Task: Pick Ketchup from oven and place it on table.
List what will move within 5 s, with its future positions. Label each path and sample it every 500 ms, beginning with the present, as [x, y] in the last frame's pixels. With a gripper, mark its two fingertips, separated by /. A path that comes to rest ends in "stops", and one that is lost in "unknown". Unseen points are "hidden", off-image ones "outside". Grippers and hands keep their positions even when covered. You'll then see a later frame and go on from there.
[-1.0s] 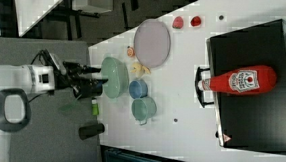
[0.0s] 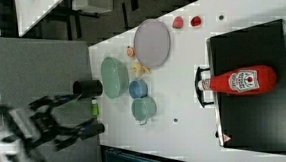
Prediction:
red ketchup bottle: [241, 81] [241, 81] [241, 81] [241, 81] [244, 84] [248, 87] [250, 81] [209, 79] [164, 78] [119, 77] [134, 86]
black two-finger robot gripper: [81, 95]/[95, 120] [146, 89]/[156, 117] [194, 84]/[202, 115] [224, 68]/[227, 100] [237, 66]/[238, 96] [240, 72]/[241, 98] [240, 67]/[242, 93] [200, 68]/[206, 90] [158, 69]/[167, 87] [115, 71]/[127, 83] [131, 79]/[142, 93]

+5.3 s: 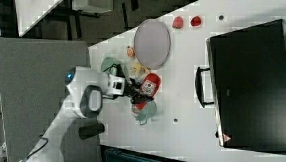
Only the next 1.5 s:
red ketchup bottle: [147, 92] [164, 93] [177, 94] [177, 94]
black two-finger robot gripper: [145, 85]/[154, 99] [159, 85]/[166, 100] [158, 82]/[164, 97] [109, 67]/[119, 86]

